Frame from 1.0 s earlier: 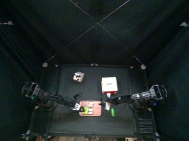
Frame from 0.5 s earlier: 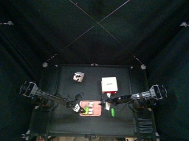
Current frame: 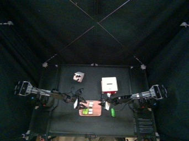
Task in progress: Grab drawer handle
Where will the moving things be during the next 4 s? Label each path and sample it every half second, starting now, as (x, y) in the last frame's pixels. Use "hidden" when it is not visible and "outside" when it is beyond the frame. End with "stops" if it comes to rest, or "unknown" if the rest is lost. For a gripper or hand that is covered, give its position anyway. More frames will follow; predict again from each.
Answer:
robot's left gripper: (85, 105) (85, 100) (82, 99) (79, 97) (79, 95) (84, 90) (96, 85) (100, 83) (102, 83)
robot's right gripper: (100, 102) (100, 99) (107, 96) (110, 94) stops

